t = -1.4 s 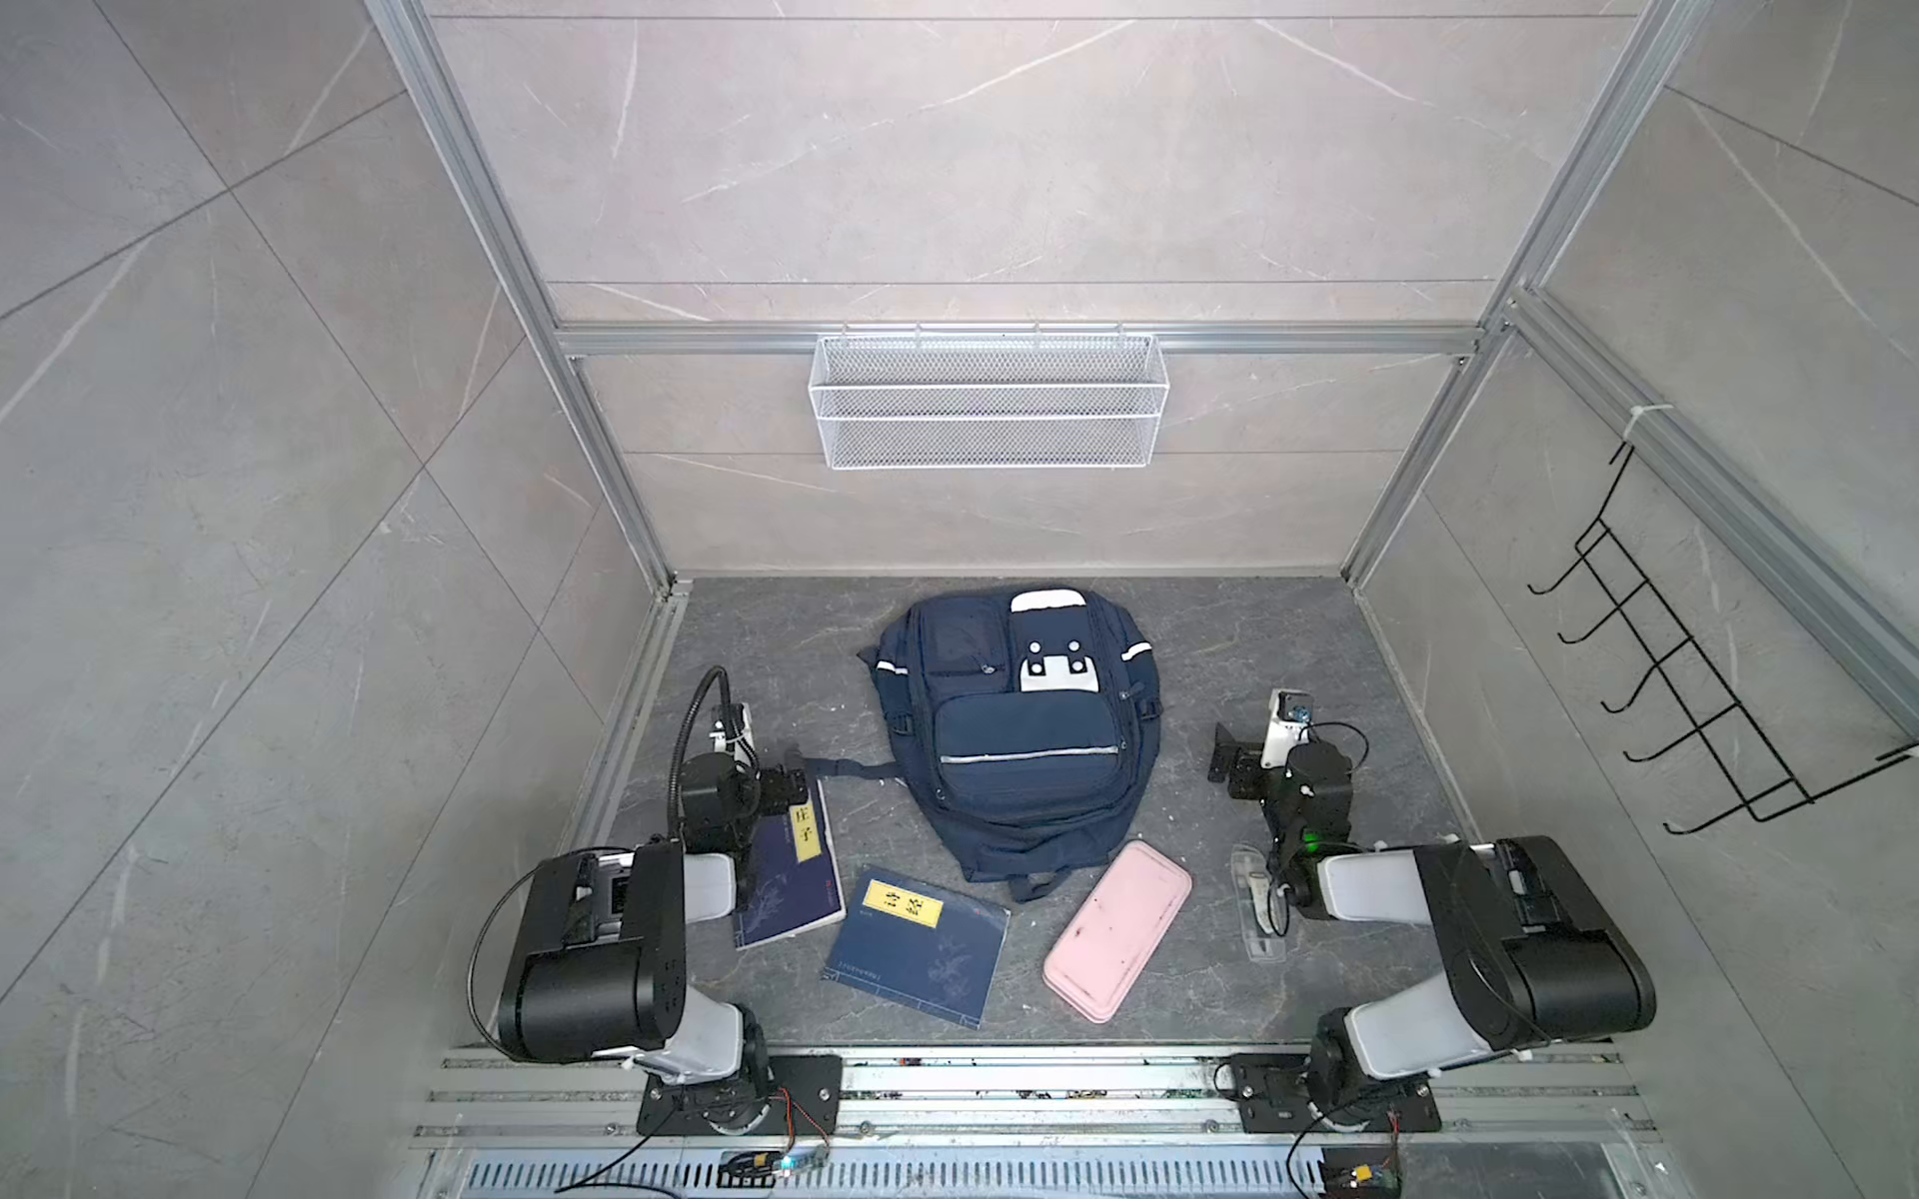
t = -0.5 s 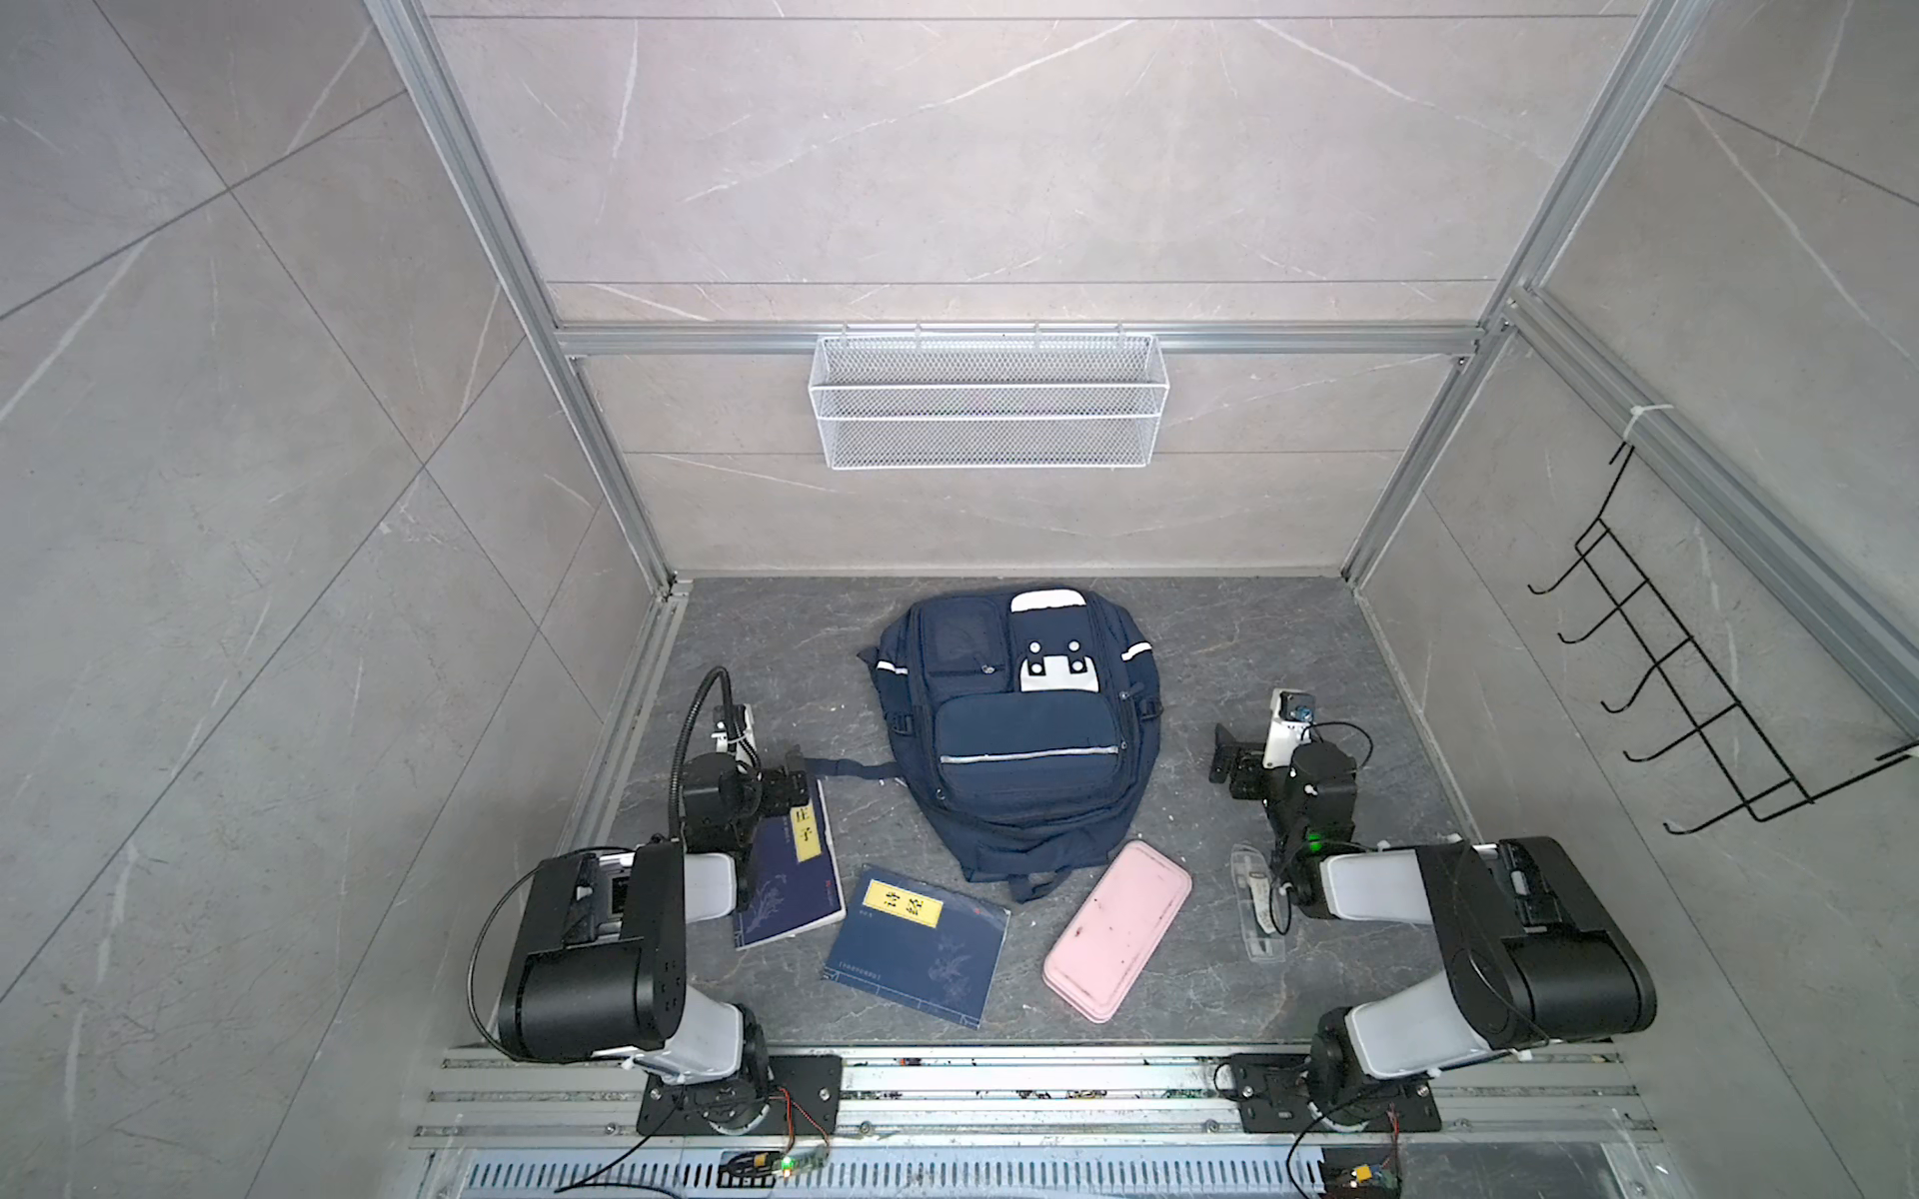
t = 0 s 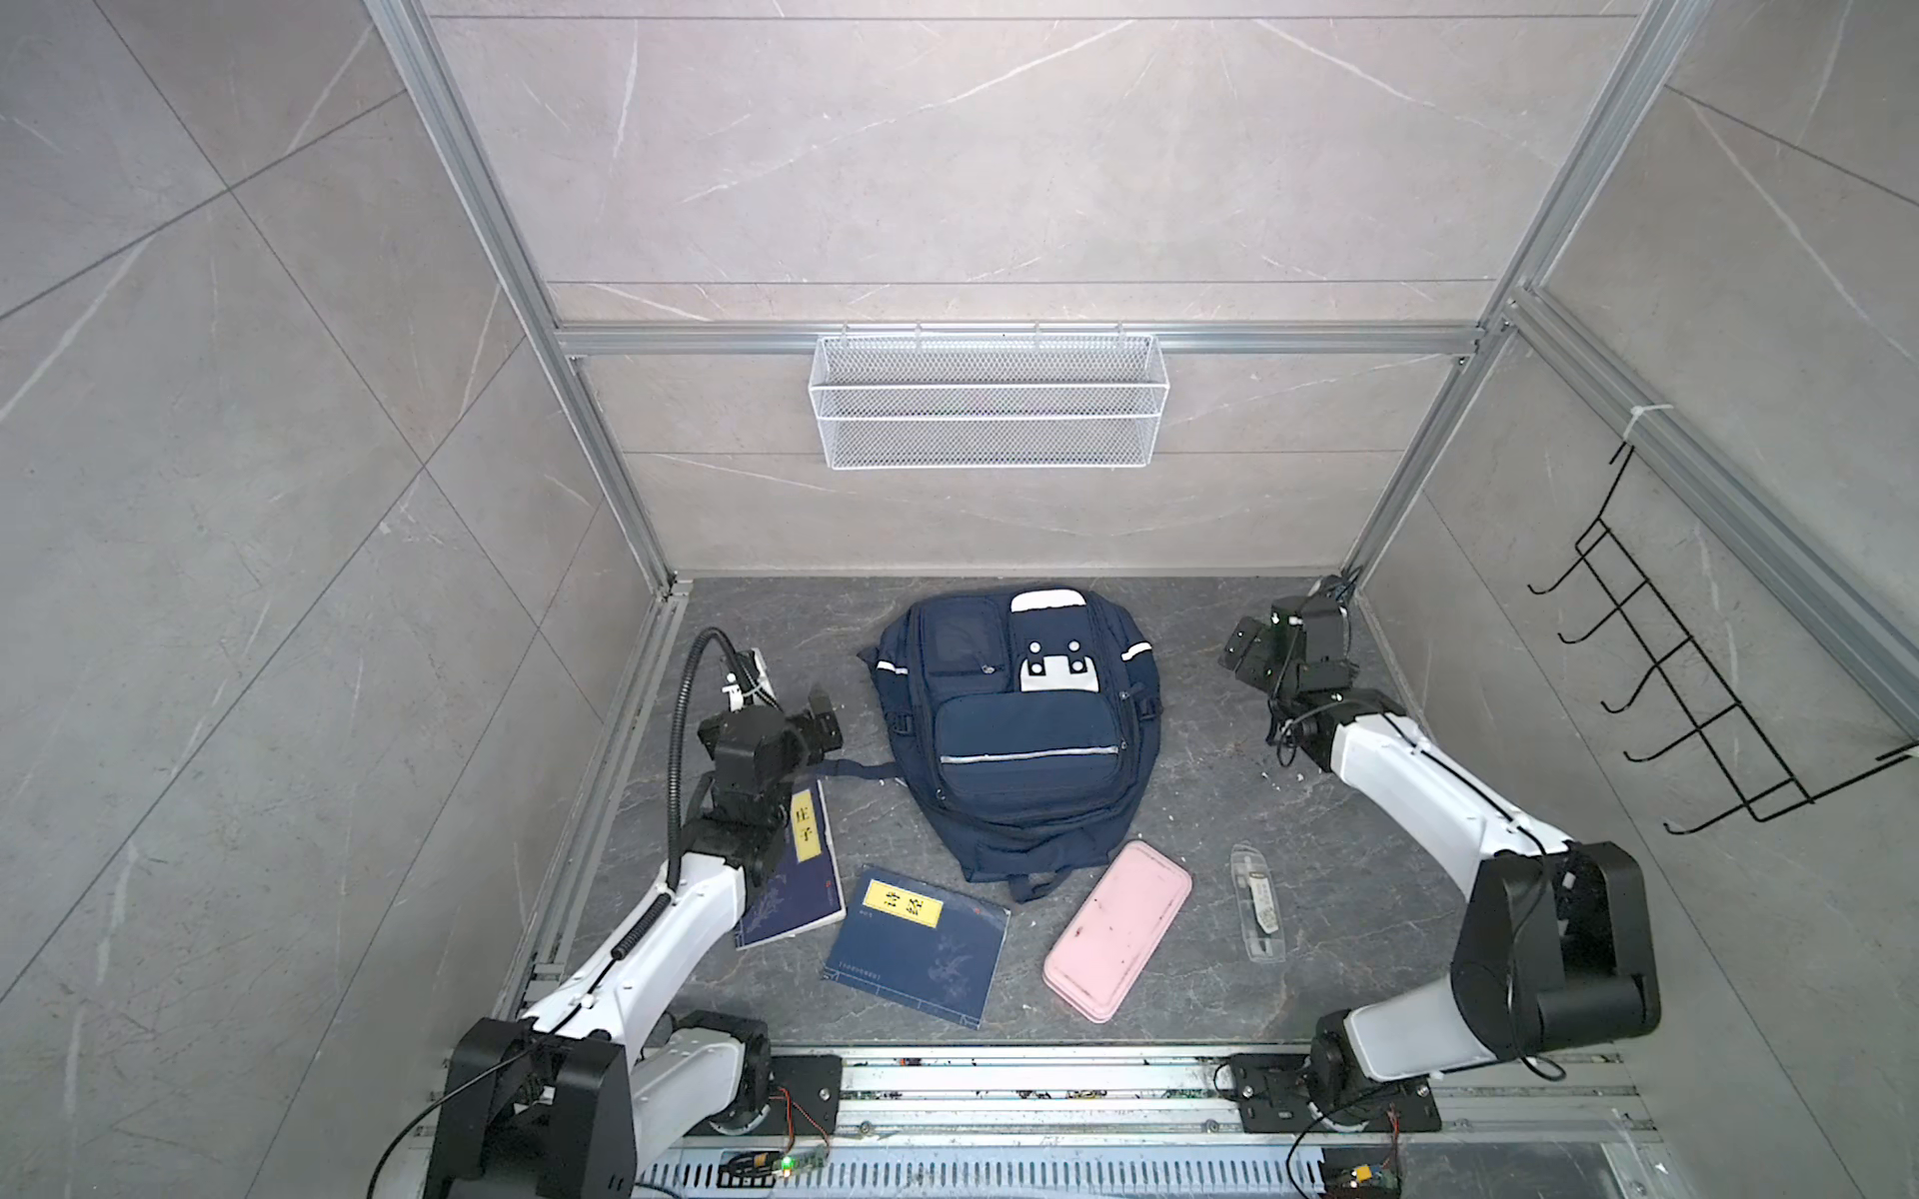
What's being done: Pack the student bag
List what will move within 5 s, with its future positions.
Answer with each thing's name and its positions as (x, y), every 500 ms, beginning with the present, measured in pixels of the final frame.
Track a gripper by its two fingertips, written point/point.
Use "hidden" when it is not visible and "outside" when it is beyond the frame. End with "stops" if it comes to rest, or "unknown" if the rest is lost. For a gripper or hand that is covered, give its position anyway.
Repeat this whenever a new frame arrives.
navy blue backpack: (1019, 728) (1019, 728) (1019, 728) (1019, 728) (1028, 725) (1053, 703) (1068, 694) stops
robot's left gripper: (740, 709)/(816, 690) (860, 752)/(924, 733) (892, 811)/(943, 795) (914, 828)/(958, 813) (939, 803)/(959, 796) (922, 730)/(944, 721) (914, 701)/(964, 684) (893, 774)/(944, 758) (899, 787)/(945, 772) (895, 756)/(940, 743) (887, 749)/(929, 732)
robot's right gripper: (1246, 635)/(1317, 667) (1140, 702)/(1199, 729) (1112, 759)/(1159, 782) (1114, 766)/(1142, 781) (1127, 777)/(1131, 779) (1084, 793)/(1087, 795) (1020, 781)/(1054, 790) (1073, 784)/(1139, 786) (1107, 789)/(1179, 791) (1109, 819)/(1178, 814) (1092, 826)/(1162, 817)

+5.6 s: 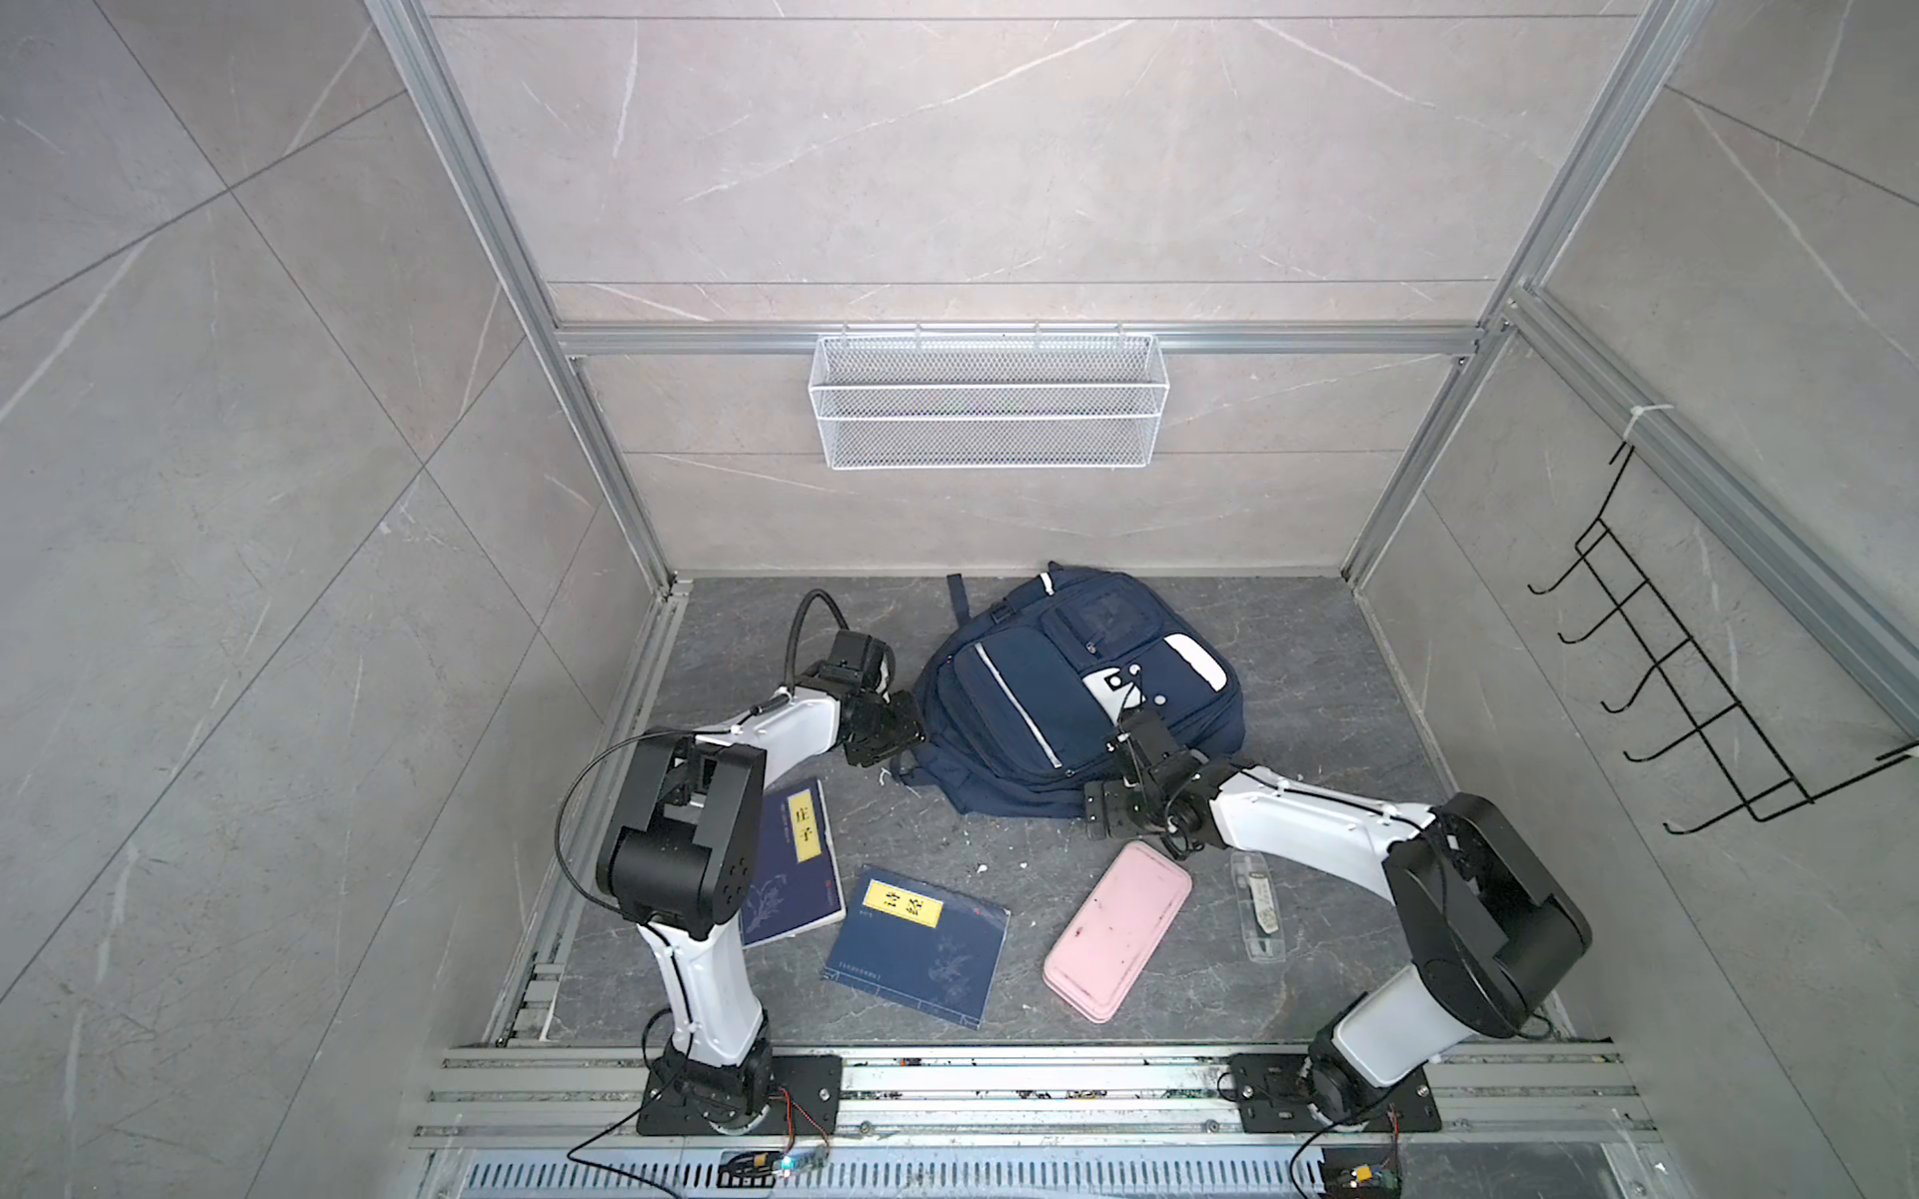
robot's left gripper: (896, 746)/(926, 732) (906, 723)/(953, 709) (999, 759)/(1041, 753) (1014, 763)/(1050, 755) (1028, 766)/(1045, 760) (1047, 735)/(1048, 734) (1036, 701)/(1037, 701) (1039, 691)/(1041, 690) (1043, 678)/(1044, 677) stops
robot's right gripper: (1092, 810)/(1160, 802) (1090, 786)/(1158, 781) (1149, 771)/(1216, 784) (1149, 773)/(1215, 787) (1151, 780)/(1214, 793) (1150, 782)/(1210, 795) (1131, 793)/(1185, 805) (1109, 792)/(1151, 800) (1101, 791)/(1138, 796) (1094, 792)/(1122, 792) (1102, 791)/(1112, 791)

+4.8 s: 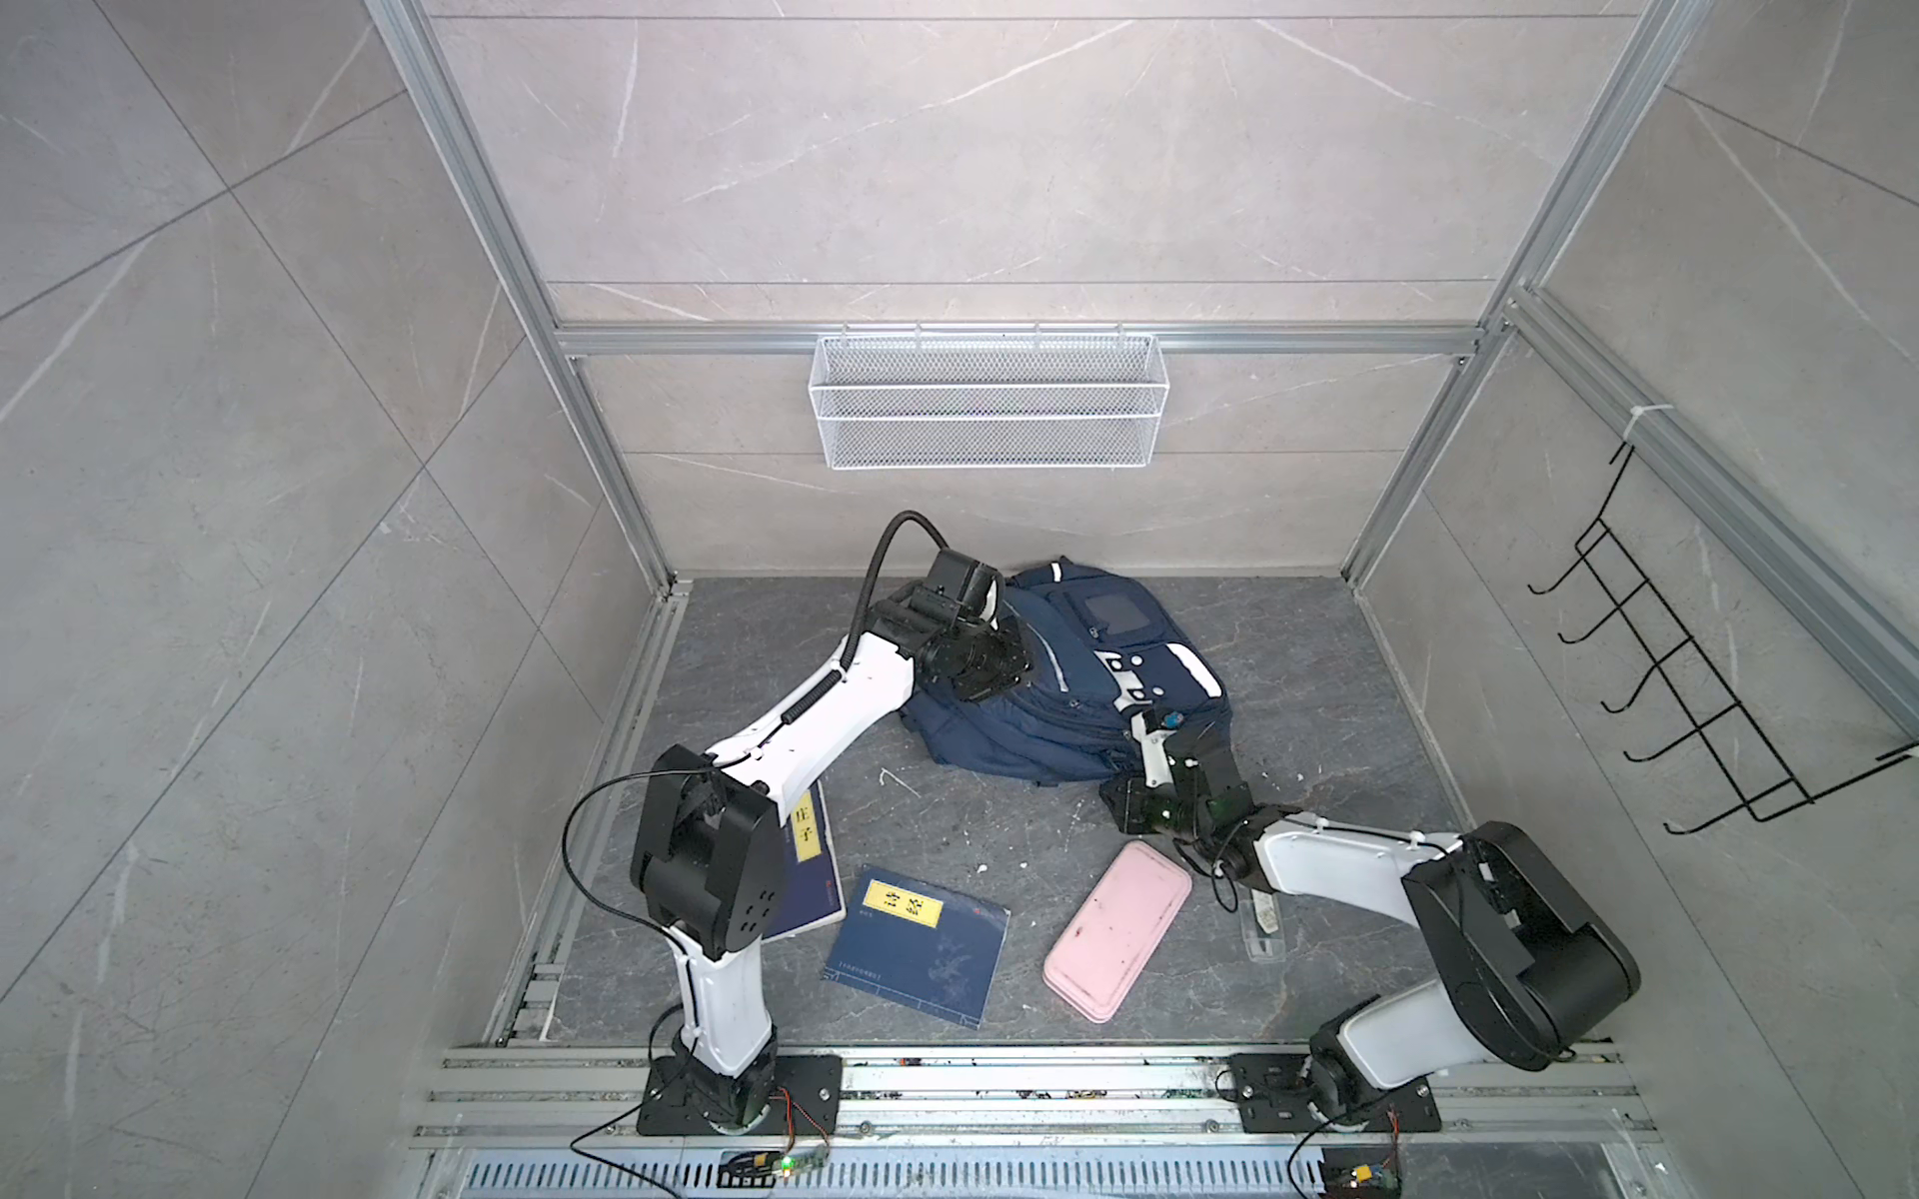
navy blue backpack: (1064, 674) (1064, 674) (1068, 673) (1074, 668) (1045, 673) (1015, 679) (1019, 674) (1024, 670) (1036, 674) stops
robot's left gripper: (1037, 672)/(1039, 672) (1037, 667)/(1039, 666) (1030, 666)/(1032, 665) (1034, 672)/(1036, 671) (990, 723)/(991, 722) (970, 734)/(971, 732) (1021, 691)/(1022, 690) (1012, 687)/(1036, 667) (881, 690)/(910, 673) (905, 727)/(933, 713) (941, 727)/(944, 725)
robot's right gripper: (1100, 790)/(1115, 791) (1104, 792)/(1107, 792) (1080, 801)/(1083, 801) (1010, 788)/(1012, 788) (1007, 786)/(1010, 786) (1043, 786)/(1046, 787) (1034, 791)/(1036, 791) (1024, 790)/(1027, 790) (1061, 790)/(1063, 791) (1102, 793)/(1104, 794) (1089, 814)/(1092, 815)

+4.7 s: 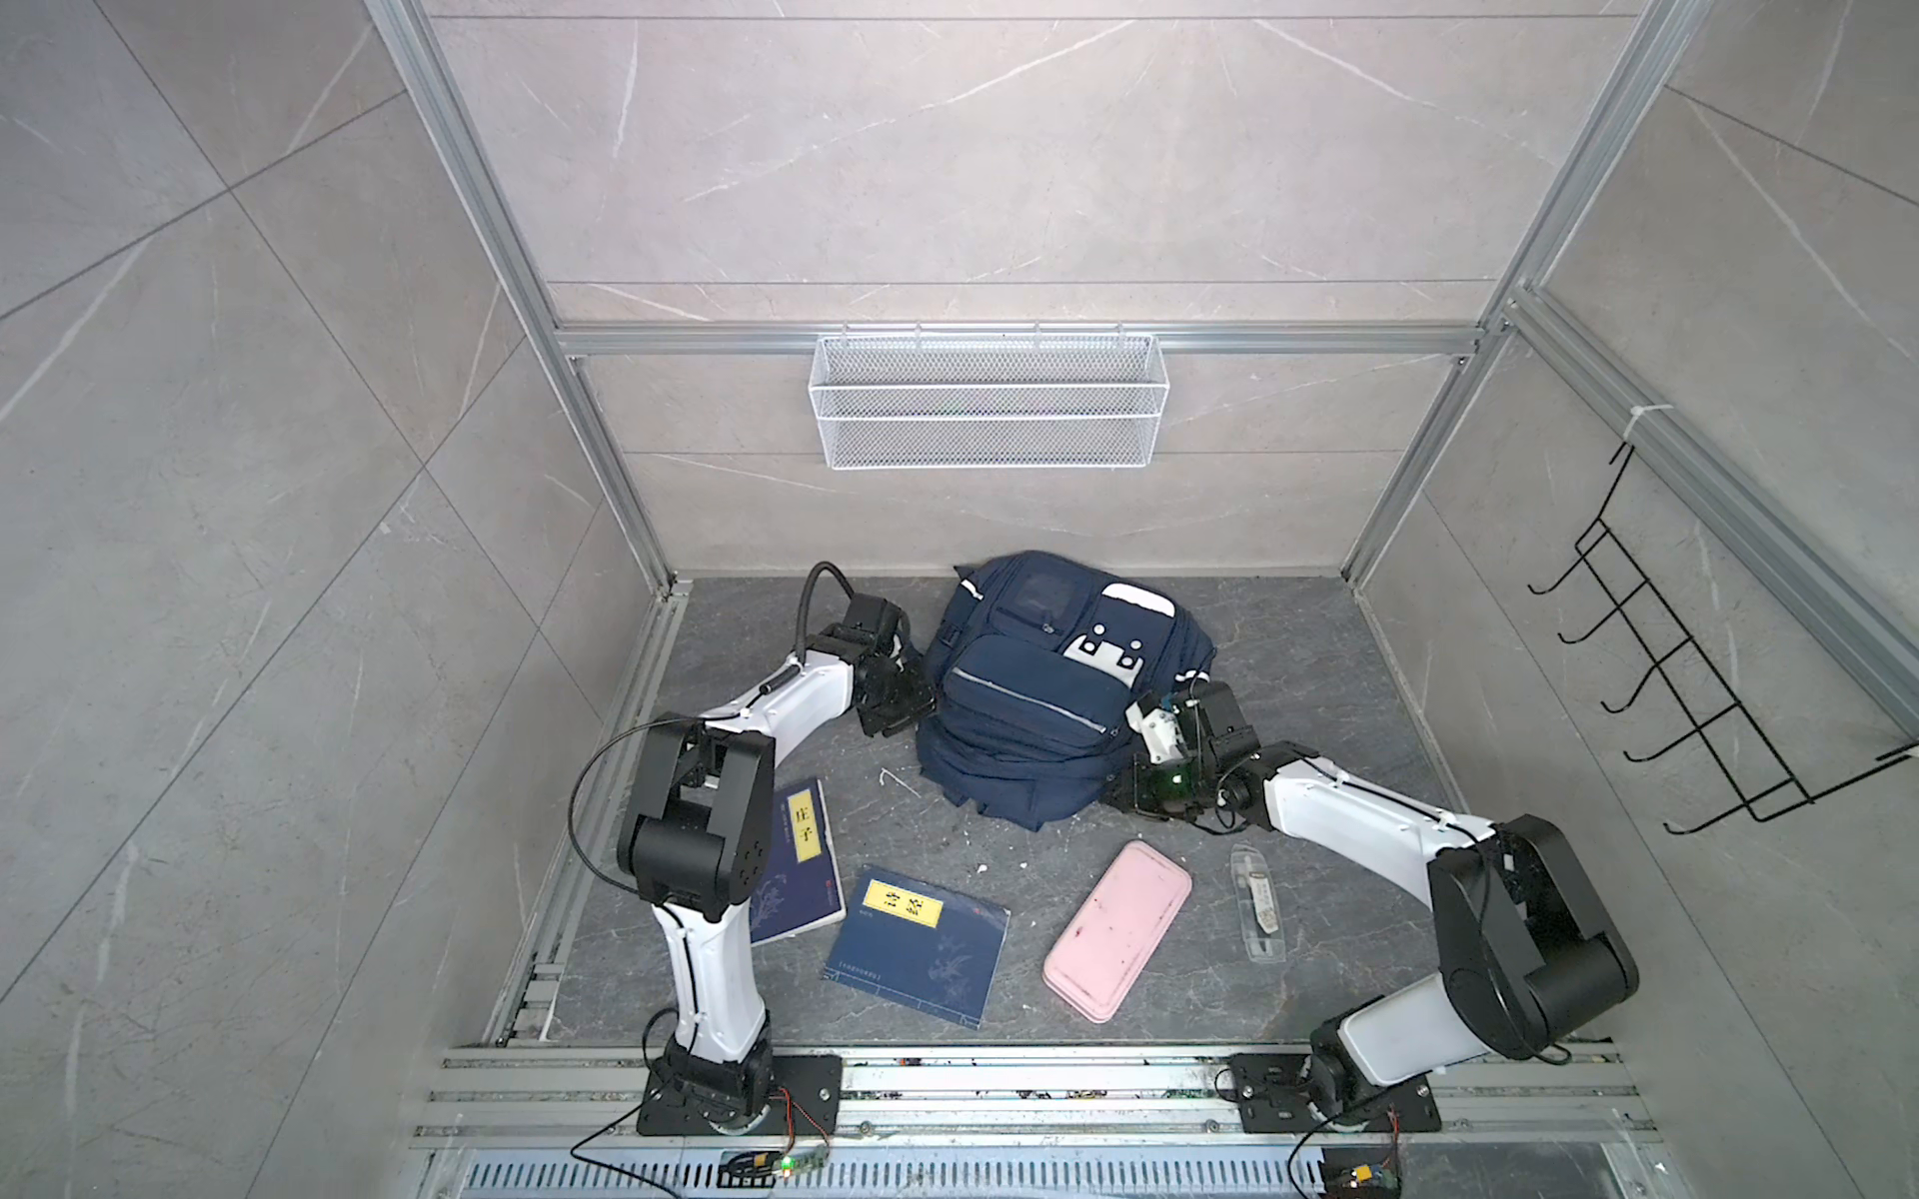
navy blue backpack: (1052, 680) (1045, 683) (1037, 685) (1030, 684) (1022, 670) (1013, 656) (1030, 661) (1046, 665) (1050, 665) (1040, 671) (993, 671)
robot's left gripper: (921, 720)/(943, 708) (945, 724)/(946, 723) (946, 717)/(946, 717) (902, 737)/(903, 737) (948, 740)/(949, 740) (973, 726)/(973, 726) (924, 726)/(938, 713) (918, 689)/(943, 671) (929, 701)/(954, 686) (932, 707)/(933, 706) (905, 743)/(906, 742)
robot's right gripper: (1102, 798)/(1104, 798) (1071, 827)/(1073, 828) (1006, 806)/(1009, 806) (1019, 769)/(1022, 770) (1008, 756)/(1010, 756) (980, 786)/(983, 786) (1023, 793)/(1025, 793) (1088, 798)/(1091, 798) stops

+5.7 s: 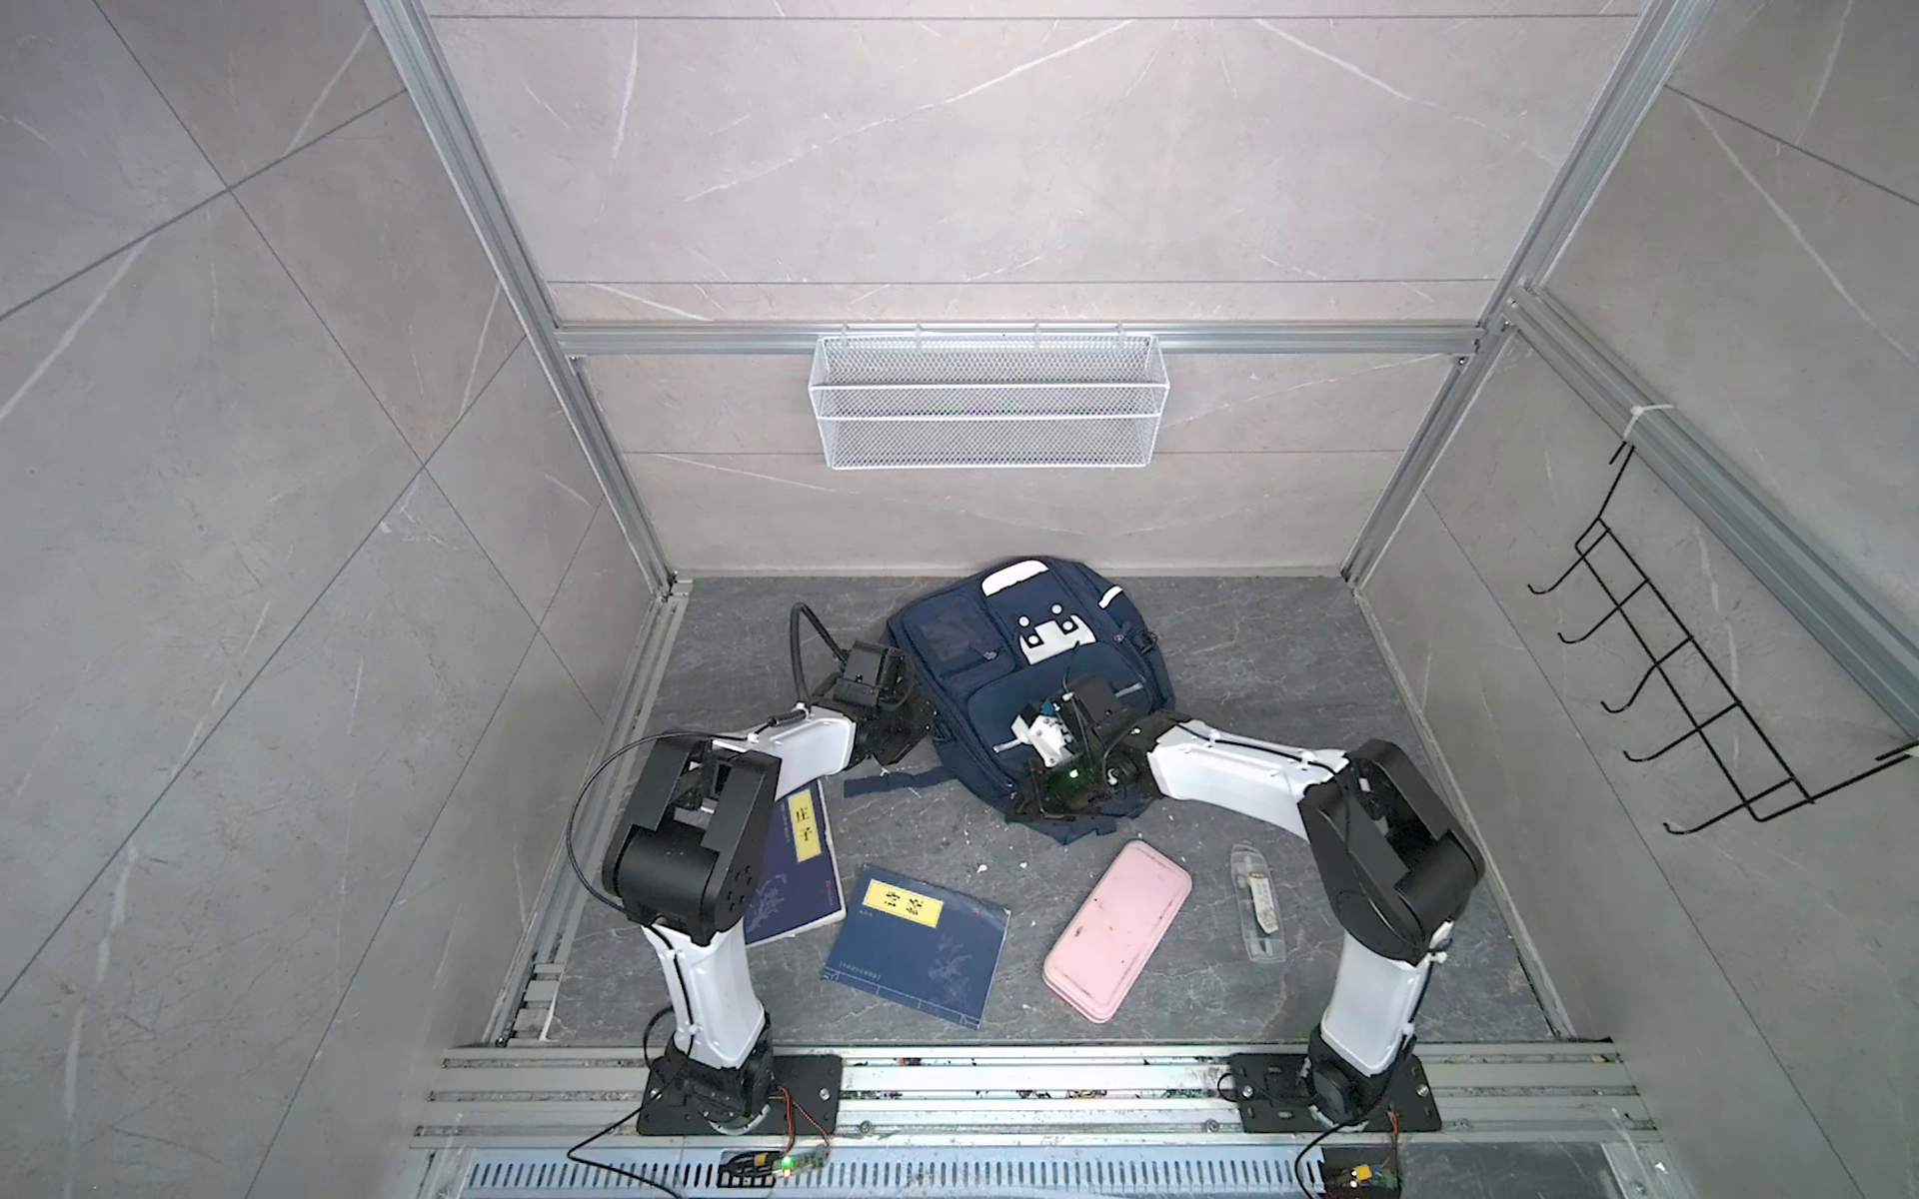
navy blue backpack: (1031, 686) (1012, 677) (983, 656) (1002, 659) (1021, 661) stops
robot's left gripper: (931, 721)/(932, 719) (917, 729)/(918, 728) (950, 750)/(951, 748) (970, 743)/(971, 741) (970, 746)/(974, 740) (958, 747)/(963, 740) (919, 741)/(928, 730) (902, 742)/(928, 719) (861, 756)/(892, 735) (833, 825)/(865, 802) (855, 888)/(890, 865)
robot's right gripper: (1008, 818)/(1011, 818) (1004, 807)/(1007, 807) (1080, 761)/(1083, 762) (1027, 802)/(1030, 802) (979, 781)/(982, 782) (961, 777)/(965, 777) (983, 770)/(1013, 771) (1092, 751)/(1166, 751) (1062, 758)/(1133, 757) (1001, 828)/(1060, 816) (949, 908)/(997, 876)

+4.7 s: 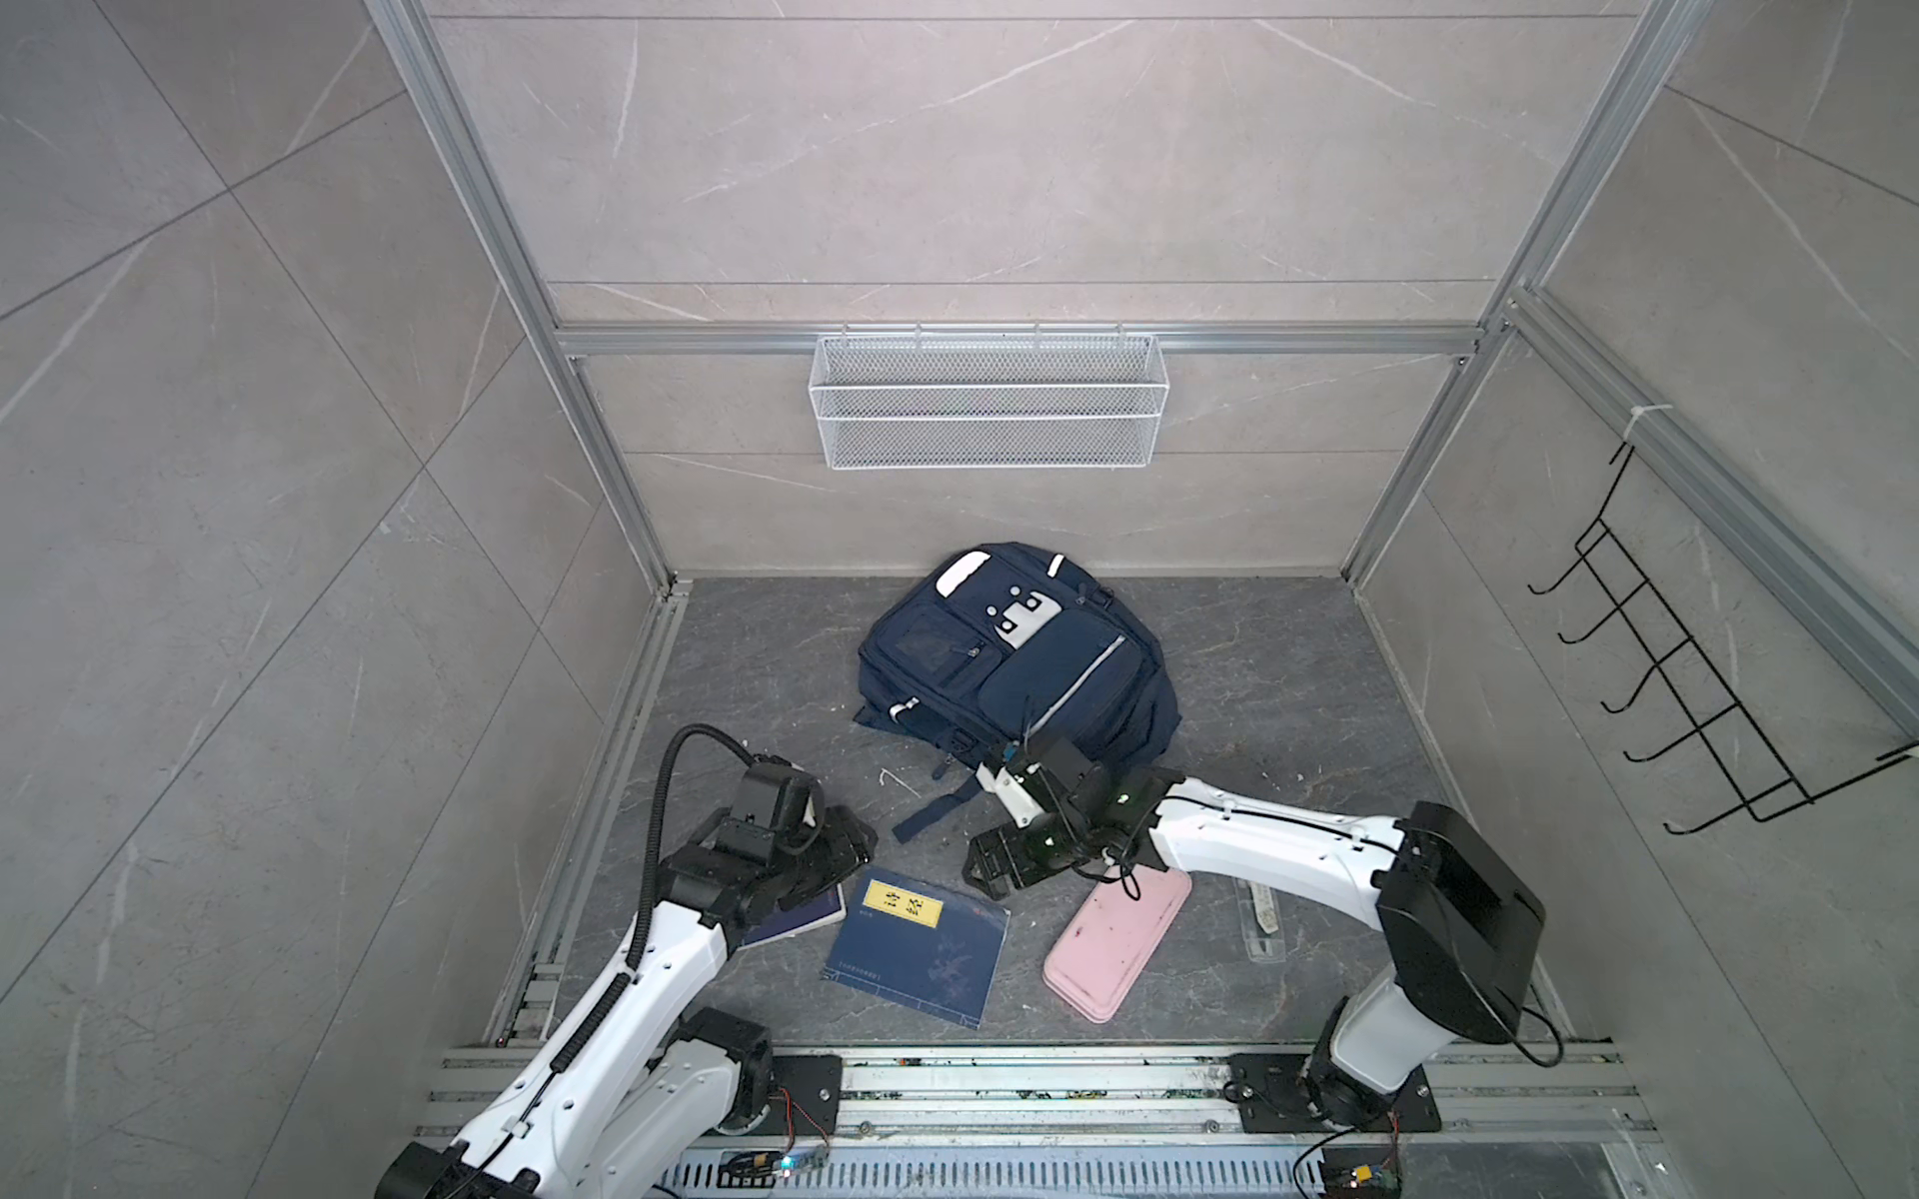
blue book with yellow label: (915, 944) (915, 944) (915, 944) (917, 941) (920, 939) (934, 927) (950, 914) (959, 908) stops
robot's left gripper: (841, 859)/(874, 836) (868, 909)/(904, 887) (896, 971)/(936, 950) (894, 997)/(934, 971) (889, 1007)/(928, 979) (902, 940)/(937, 913) (891, 914)/(928, 892) (896, 924)/(936, 904) (906, 928)/(945, 910) stops
robot's right gripper: (968, 876)/(1023, 852) (952, 920)/(995, 887) (969, 914)/(984, 901) (982, 901)/(983, 900) (986, 904)/(1000, 893) (993, 913)/(1017, 894) (999, 939)/(1021, 924) (998, 922)/(1026, 905) (990, 899)/(1014, 887) (1005, 888)/(1020, 881) (1005, 888)/(1015, 883)

